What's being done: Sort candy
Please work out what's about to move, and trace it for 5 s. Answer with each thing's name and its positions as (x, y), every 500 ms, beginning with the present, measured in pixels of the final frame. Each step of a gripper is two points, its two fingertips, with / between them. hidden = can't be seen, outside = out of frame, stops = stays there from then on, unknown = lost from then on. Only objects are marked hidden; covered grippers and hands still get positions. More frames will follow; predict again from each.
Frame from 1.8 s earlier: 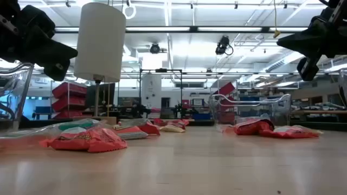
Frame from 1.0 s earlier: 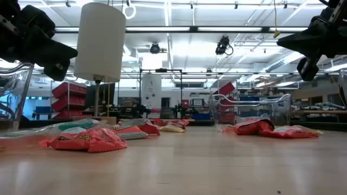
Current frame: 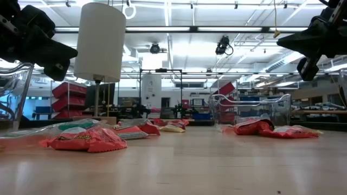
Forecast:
robot's left gripper: (75, 54)/(75, 54) (75, 54)/(75, 54) (75, 54)/(75, 54) (75, 54)/(75, 53) (79, 25)/(78, 24) outside (87, 2)/(87, 2) (95, 26)/(95, 26) (107, 24)/(107, 24) (100, 65)/(100, 64) (111, 79)/(110, 79)
robot's right gripper: (277, 43)/(277, 44) (277, 43)/(277, 44) (277, 44)/(277, 44) (277, 41)/(277, 41) (277, 41)/(277, 41) (280, 23)/(280, 23) (280, 12)/(280, 12) (274, 18)/(274, 18) (256, 2)/(256, 2) (230, 5)/(230, 5) (222, 4)/(222, 4)

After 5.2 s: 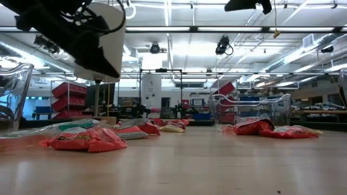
orange candy in clear wrapper: (106, 128) (106, 128) (106, 128) (106, 128) (106, 128) (106, 128) (106, 128) (106, 128) (108, 126) (111, 125) (114, 123)
robot's left gripper: (120, 76)/(120, 76) (120, 77)/(120, 77) (120, 79)/(120, 79) (122, 92)/(122, 92) (119, 108)/(119, 108) (113, 122)/(115, 121) (112, 124)/(118, 123) (113, 127)/(119, 126) (109, 130)/(112, 130) (111, 130)/(111, 130) (115, 119)/(115, 119)
robot's right gripper: (224, 10)/(224, 10) (211, 19)/(211, 19) (197, 33)/(197, 34) (191, 46)/(191, 46) (192, 44)/(193, 45) (204, 41)/(205, 41) (209, 35)/(210, 36) stops

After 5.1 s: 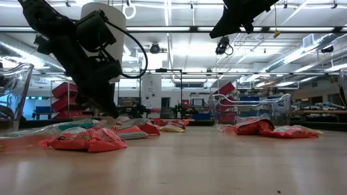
orange candy in clear wrapper: (114, 122) (132, 106) (121, 105) (111, 114) (107, 126) stops
robot's left gripper: (116, 117)/(116, 117) (128, 86)/(128, 86) (126, 83)/(126, 83) (114, 95)/(114, 95) (110, 98)/(111, 98) (107, 101)/(109, 100) (111, 104)/(113, 103) (110, 115)/(113, 113) (109, 121)/(112, 120) (109, 123)/(112, 123) (107, 125)/(112, 124)

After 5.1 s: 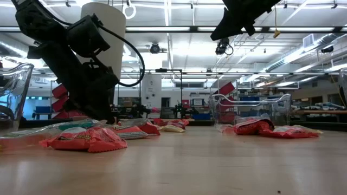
orange candy in clear wrapper: (106, 128) (106, 128) (105, 125) (105, 121) (111, 123) (124, 107) (104, 40) (38, 6) hidden hidden hidden
robot's left gripper: (107, 125)/(113, 123) (106, 126)/(114, 123) (106, 132)/(114, 130) (108, 132)/(109, 132) (116, 125)/(116, 125) (124, 105)/(124, 105) (116, 42)/(116, 42) (26, 12)/(25, 12) outside outside outside
robot's right gripper: (211, 38)/(212, 39) (211, 38)/(212, 39) (211, 38)/(212, 39) (211, 38)/(212, 39) (211, 38)/(212, 39) (213, 45)/(214, 46) stops

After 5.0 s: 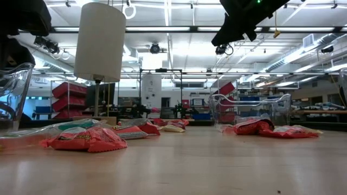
robot's left gripper: outside outside outside outside outside outside (130, 38)/(130, 34) (130, 85)/(132, 84) (126, 107)/(128, 106) (124, 116)/(127, 116) (123, 116)/(126, 116)
robot's right gripper: (212, 44)/(213, 45) (212, 44)/(213, 45) (212, 44)/(213, 45) (210, 40)/(211, 41) (210, 40)/(211, 41) stops

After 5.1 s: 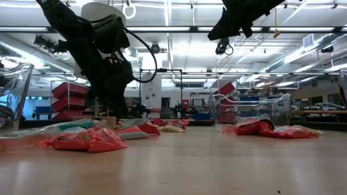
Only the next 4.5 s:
robot's left gripper: (124, 115)/(126, 115) (133, 116)/(137, 115) (128, 122)/(131, 122) (122, 128)/(126, 128) (120, 132)/(123, 130) (127, 121)/(129, 119) (134, 116)/(136, 115) (127, 121)/(130, 120) stops

